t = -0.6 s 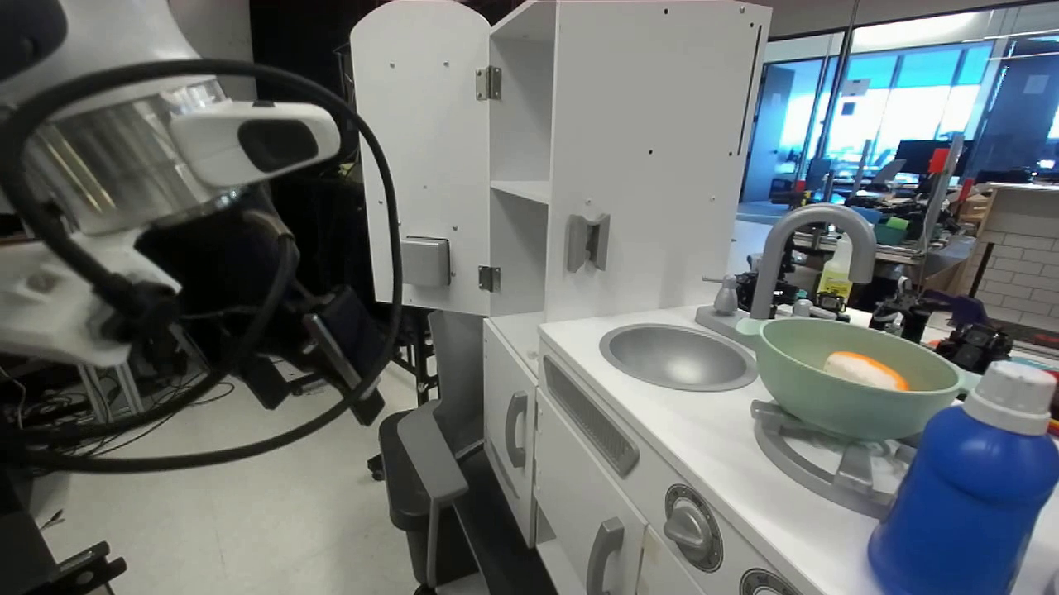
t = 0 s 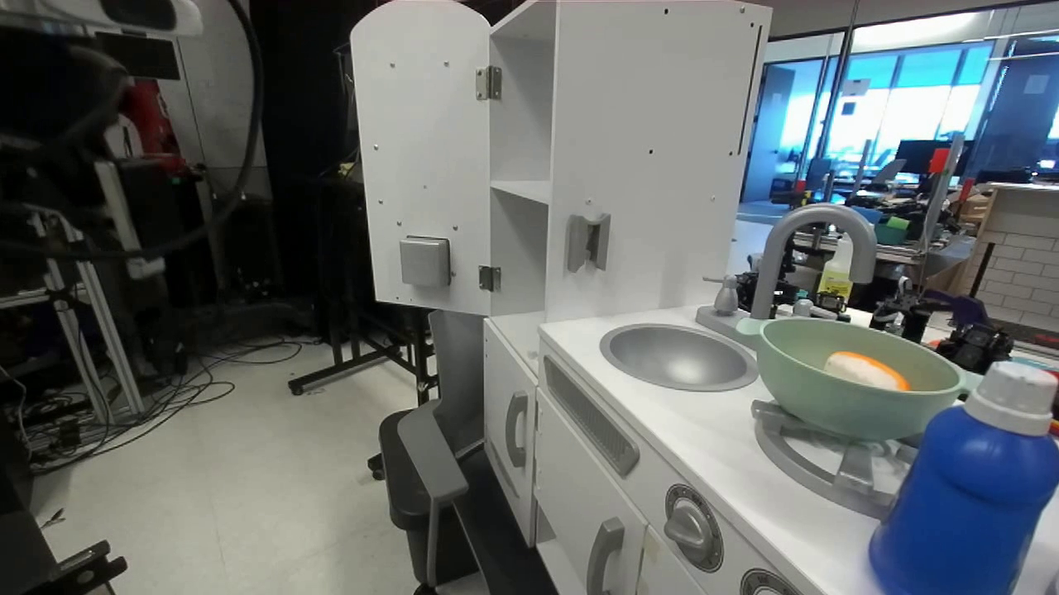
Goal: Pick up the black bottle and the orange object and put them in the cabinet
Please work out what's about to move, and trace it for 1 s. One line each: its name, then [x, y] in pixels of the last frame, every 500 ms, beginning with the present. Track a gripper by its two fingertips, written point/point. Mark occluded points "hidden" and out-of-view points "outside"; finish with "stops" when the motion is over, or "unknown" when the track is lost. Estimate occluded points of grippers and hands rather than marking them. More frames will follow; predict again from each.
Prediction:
gripper: [140, 304]/[33, 278] outside outside

